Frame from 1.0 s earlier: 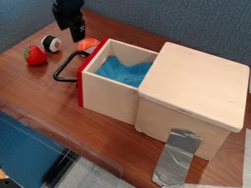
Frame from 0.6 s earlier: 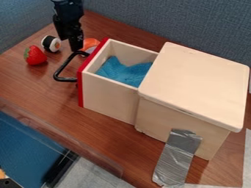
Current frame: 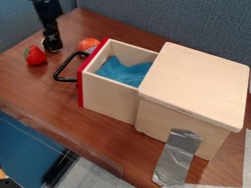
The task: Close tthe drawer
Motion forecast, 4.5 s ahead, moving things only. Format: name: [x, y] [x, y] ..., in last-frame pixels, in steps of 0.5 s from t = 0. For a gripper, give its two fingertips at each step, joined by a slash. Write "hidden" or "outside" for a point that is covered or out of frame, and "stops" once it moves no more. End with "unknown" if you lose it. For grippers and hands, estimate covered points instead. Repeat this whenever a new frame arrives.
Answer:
wooden drawer with red front and black handle: [118, 80] [118, 80] [118, 80] [118, 80] [119, 80] [135, 85] [159, 93] [176, 99] [178, 99] [178, 99]
black robot gripper: [56, 49]/[49, 38] [40, 54]/[50, 46] [45, 71]/[56, 59] [50, 74]/[62, 62] [59, 78]/[70, 66] [76, 82]/[85, 67] [96, 88]/[106, 74] [109, 93]/[120, 78] [95, 82]/[99, 66] [75, 67]/[71, 49]

